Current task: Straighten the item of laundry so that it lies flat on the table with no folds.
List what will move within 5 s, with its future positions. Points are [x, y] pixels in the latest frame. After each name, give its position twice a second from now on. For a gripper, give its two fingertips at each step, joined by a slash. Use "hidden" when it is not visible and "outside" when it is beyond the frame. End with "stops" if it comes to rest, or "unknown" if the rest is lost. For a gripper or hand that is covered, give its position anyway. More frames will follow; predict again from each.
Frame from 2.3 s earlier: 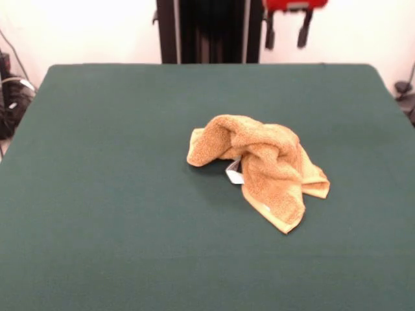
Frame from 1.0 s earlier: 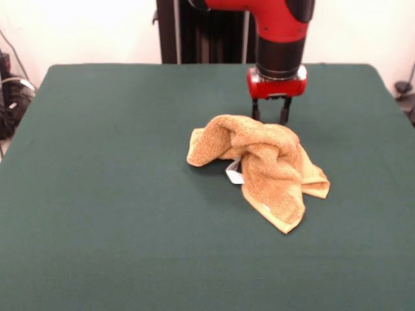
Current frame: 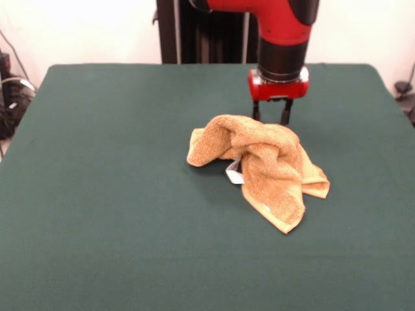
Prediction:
orange towel: [263, 163] [263, 163] [263, 163] [263, 164] [260, 164] [252, 163] [247, 162] [247, 162] [262, 151] [275, 141] [280, 135]
gripper: [283, 122]/[262, 123] [298, 128]/[276, 129] [300, 104]/[275, 104] [288, 110]/[261, 110] [270, 156]/[243, 155] [263, 192]/[237, 190] [262, 207]/[235, 205] [262, 208]/[236, 206] [277, 201]/[251, 198] [323, 181]/[298, 176] [327, 175]/[303, 170]

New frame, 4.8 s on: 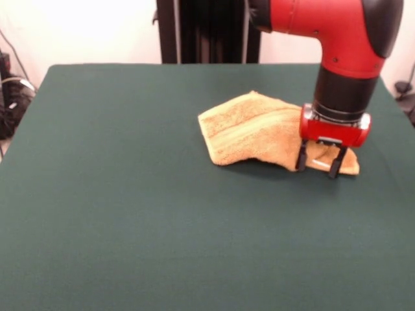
orange towel: [280, 135] [279, 134] [284, 131] [287, 130] [287, 130] [287, 130] [286, 127] [287, 124] [290, 122] [294, 119] [296, 117]
gripper: [330, 175]/[305, 170] [326, 175]/[302, 170] [334, 156]/[309, 151] [356, 96]/[327, 92] [337, 98]/[308, 93] [297, 131]/[271, 125] [291, 142]/[268, 135] [299, 140]/[275, 133] [308, 137]/[285, 131] [326, 132]/[302, 126] [327, 130]/[304, 124]

